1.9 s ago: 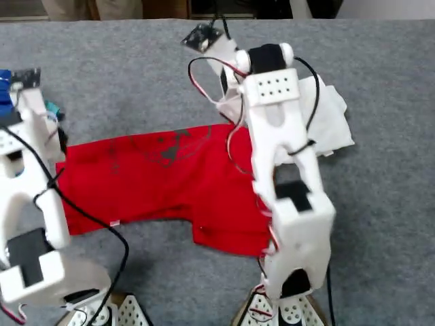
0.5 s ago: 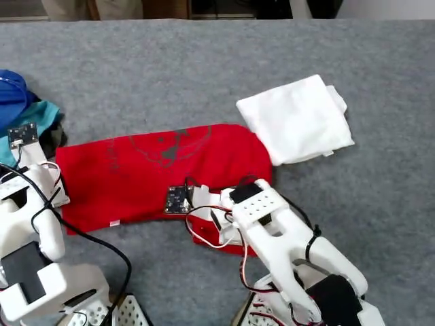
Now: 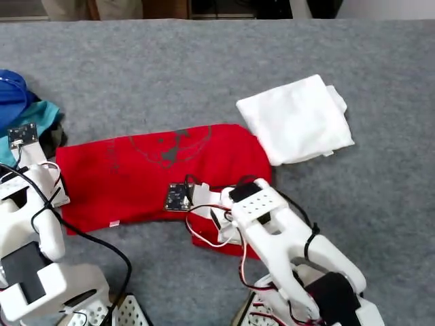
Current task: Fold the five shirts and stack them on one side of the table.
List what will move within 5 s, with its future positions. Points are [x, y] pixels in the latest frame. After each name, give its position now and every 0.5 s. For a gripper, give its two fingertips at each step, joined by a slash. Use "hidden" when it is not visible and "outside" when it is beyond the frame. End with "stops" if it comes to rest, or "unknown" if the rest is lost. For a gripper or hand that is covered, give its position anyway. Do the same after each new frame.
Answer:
red t-shirt: [171, 183] [171, 185] [171, 185] [171, 187] [171, 187] [171, 187] [171, 187] [171, 186] [167, 179] [164, 175] [164, 175]
right gripper: [229, 228]/[230, 222] [227, 228]/[229, 222] [229, 233]/[231, 227] [232, 241]/[234, 235] [231, 248]/[233, 239] [226, 250]/[228, 234] [226, 244]/[228, 238] [227, 231]/[228, 225] [219, 193]/[220, 188] [215, 167]/[215, 161] [213, 152]/[213, 147]

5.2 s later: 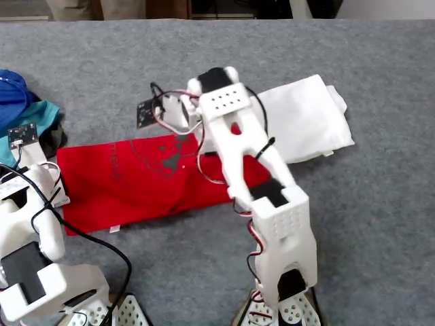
left gripper: [58, 202]/[63, 200] [58, 202]/[63, 200] [58, 202]/[63, 200] [57, 202]/[62, 199] [51, 197]/[57, 193] [33, 184]/[43, 177] [35, 183]/[46, 174] [44, 186]/[53, 180] [54, 190]/[61, 185] [69, 189]/[74, 186] [103, 167]/[108, 166]
right gripper: [213, 147]/[213, 142] [222, 148]/[223, 143] [225, 167]/[227, 161] [220, 164]/[222, 158] [197, 170]/[200, 165] [193, 164]/[196, 158] [195, 150]/[199, 144] [209, 161]/[213, 156] [223, 173]/[227, 167] [236, 181]/[240, 176] [245, 177]/[249, 172]

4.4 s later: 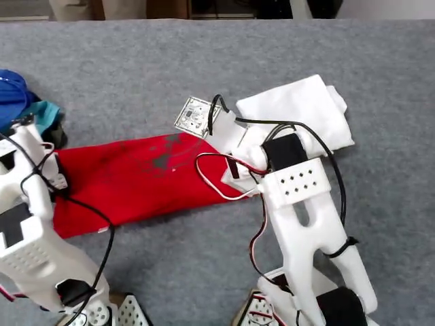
red t-shirt: [158, 175] [161, 173] [165, 172] [174, 170] [177, 170] stops
left gripper: [62, 193]/[67, 190] [96, 171]/[101, 170] [130, 150]/[135, 149] [176, 141]/[181, 142] [189, 144]/[201, 147] [128, 161]/[141, 161] [17, 187]/[27, 180] [33, 198]/[42, 192] [49, 209]/[57, 205] [55, 213]/[63, 209] [59, 215]/[67, 211]
right gripper: [235, 182]/[239, 177] [244, 178]/[248, 173] [253, 174]/[257, 169] [271, 170]/[275, 166] [271, 170]/[275, 166] [239, 159]/[243, 155] [186, 142]/[190, 137] [173, 140]/[180, 133] [161, 138]/[170, 128] [159, 142]/[167, 134] [160, 147]/[165, 142]

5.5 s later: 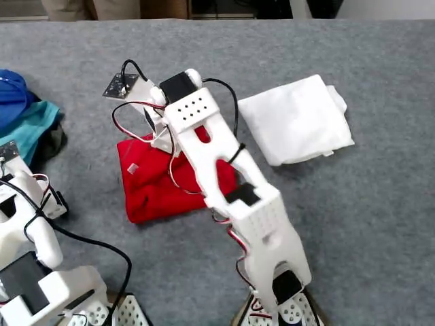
right gripper: [164, 149]/[169, 144] [191, 165]/[195, 160] [217, 181]/[221, 176] [190, 170]/[195, 163] [164, 158]/[170, 150] [159, 154]/[164, 148] [162, 150]/[167, 144] [165, 151]/[170, 146] [166, 154]/[171, 148] [167, 152]/[172, 146] [168, 155]/[173, 150]

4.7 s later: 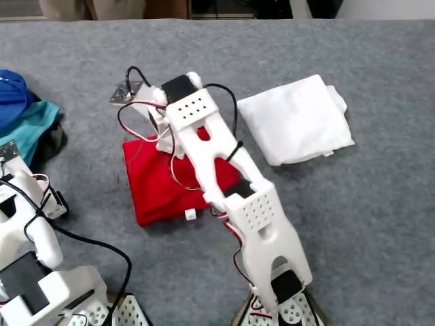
left gripper: [59, 215]/[67, 211] [59, 215]/[67, 211] [59, 215]/[67, 211] [59, 215]/[67, 211] [59, 215]/[67, 211] [62, 213]/[70, 209] [77, 206]/[84, 203] [128, 160]/[135, 159] [141, 158]/[148, 157] [138, 160]/[144, 159] [125, 165]/[132, 164]
right gripper: [168, 151]/[173, 145] [168, 158]/[173, 153] [172, 164]/[177, 159] [188, 164]/[193, 158] [205, 163]/[209, 158] [236, 179]/[240, 174] [224, 177]/[229, 172] [234, 169]/[240, 164] [228, 146]/[233, 142] [222, 147]/[227, 143] [231, 168]/[236, 163]

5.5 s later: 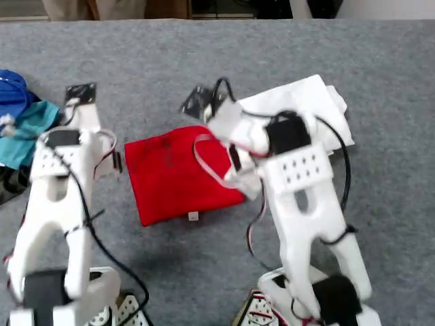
red t-shirt: [183, 174] [183, 174] [183, 174] [184, 173] [184, 173] [185, 173] [185, 162] [192, 149] [226, 131] [261, 112] [290, 99]
left gripper: [113, 171]/[120, 170] [110, 172]/[122, 169] [124, 157]/[141, 154] [129, 156]/[142, 153] [133, 154]/[142, 153] [137, 153]/[143, 152] [140, 133]/[146, 133] [149, 115]/[155, 115] [182, 104]/[187, 105] [214, 94]/[220, 95] [241, 87]/[247, 88]
right gripper: [240, 189]/[245, 183] [237, 201]/[244, 194] [230, 202]/[241, 192] [227, 199]/[236, 191] [225, 196]/[232, 189] [222, 193]/[227, 188] [223, 188]/[228, 183] [230, 181]/[235, 177] [265, 167]/[270, 164] [299, 153]/[304, 150] [329, 142]/[335, 140]

